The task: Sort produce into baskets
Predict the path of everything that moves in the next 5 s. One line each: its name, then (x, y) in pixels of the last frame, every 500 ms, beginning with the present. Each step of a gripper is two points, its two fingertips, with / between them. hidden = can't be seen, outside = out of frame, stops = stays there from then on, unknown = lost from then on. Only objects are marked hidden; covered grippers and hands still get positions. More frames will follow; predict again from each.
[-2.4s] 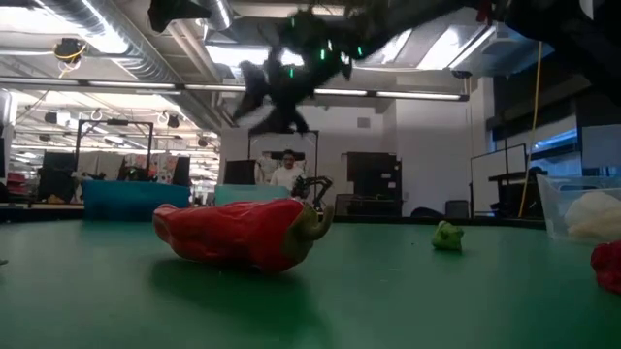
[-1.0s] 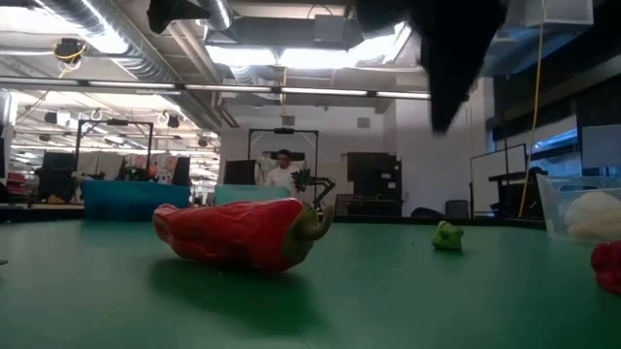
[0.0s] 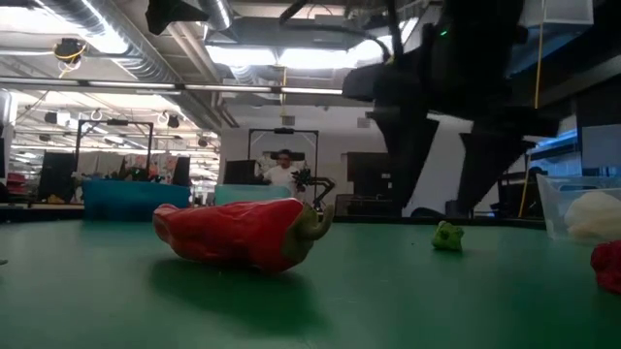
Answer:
small green pepper: (447, 237) (448, 237) (423, 236) (355, 232) (328, 231) (328, 231) (330, 230) (311, 204) (265, 139) (275, 134) hidden
robot's right gripper: (401, 203)/(461, 209) (424, 237)/(491, 246) (450, 244)/(473, 247) (424, 219)/(426, 220) (306, 186)/(343, 198) (307, 208)/(346, 218) (313, 233)/(348, 239) (320, 231)/(333, 234) (260, 140)/(270, 144) (278, 127)/(285, 131) (265, 137)/(272, 142)

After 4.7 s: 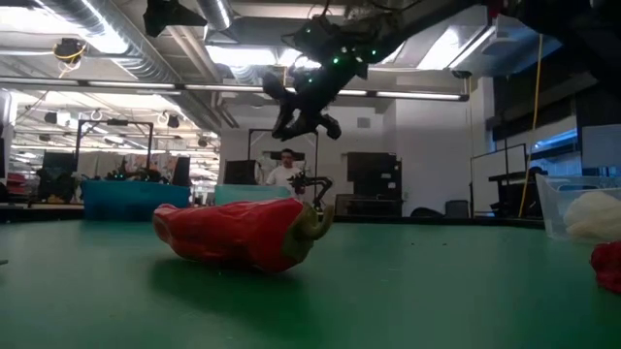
small wrinkled red pepper: (609, 267) (609, 267) (609, 267) (609, 267) (609, 267) (609, 267) (609, 267) (567, 263) (451, 232) (316, 168) hidden
robot's right gripper: (275, 131)/(282, 135) (259, 137)/(270, 145) (253, 103)/(266, 120) (353, 40)/(362, 62) outside/(526, 30) (619, 186)/outside outside (609, 289)/(619, 284) (384, 226)/(398, 228) (254, 143)/(264, 148) (255, 144)/(265, 151)

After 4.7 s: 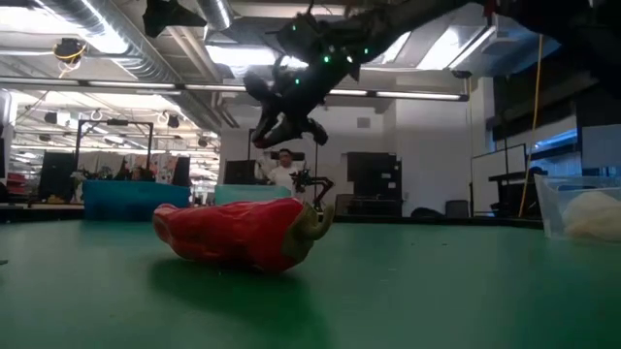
long red pepper: (243, 234) (243, 234) (243, 234) (243, 234) (244, 234) (261, 230) (266, 204) (268, 171) (267, 142) (252, 193) (250, 210)
robot's left gripper: (206, 24)/outside (206, 24)/outside (206, 25)/outside (205, 26)/outside (202, 30)/(204, 1) (202, 30)/(204, 1) (202, 30)/(204, 1) (196, 20)/outside (177, 6)/outside (175, 13)/outside (174, 16)/outside
robot's right gripper: (254, 136)/(262, 141) (254, 145)/(272, 155) (236, 141)/(257, 160) (203, 124)/(240, 153) (161, 218)/(242, 247) (219, 289)/(268, 287) (221, 225)/(252, 228) (232, 154)/(250, 157) (252, 134)/(264, 138) (249, 129)/(267, 138) (235, 105)/(255, 123)

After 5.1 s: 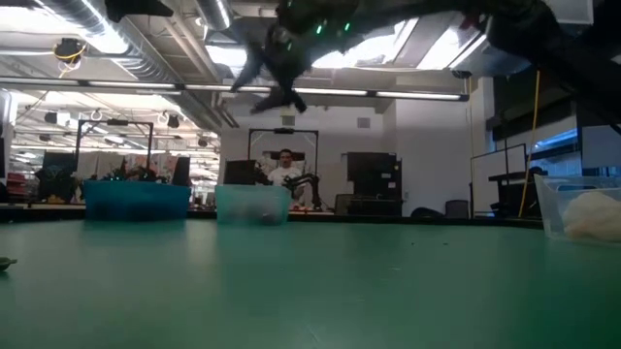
robot's left gripper: (174, 16)/outside (173, 16)/outside (173, 16)/outside outside outside outside outside outside outside (164, 37)/(138, 2) (158, 35)/outside
robot's right gripper: (234, 88)/(253, 108) outside/(293, 8) outside outside outside outside outside outside outside outside/(504, 2) outside/(504, 22)

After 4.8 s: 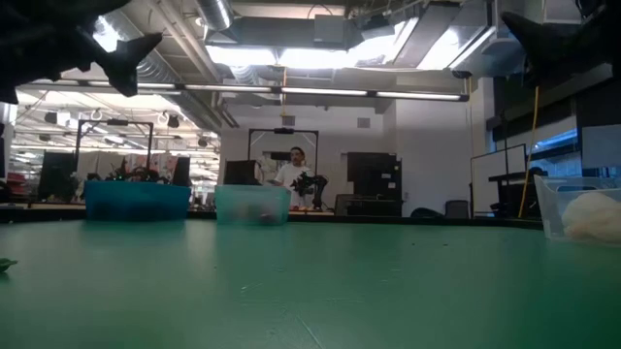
robot's left gripper: (163, 39)/(135, 2) (154, 43)/(119, 3) (160, 85)/(134, 53) (156, 28)/outside (160, 51)/(131, 18) (161, 82)/(138, 43) (162, 89)/(139, 58) (166, 91)/(149, 65) stops
robot's right gripper: outside/(506, 12) (534, 17)/(497, 54) (531, 40)/(496, 74) (531, 44)/(496, 78) (531, 62)/(496, 93) (533, 74)/(499, 104) stops

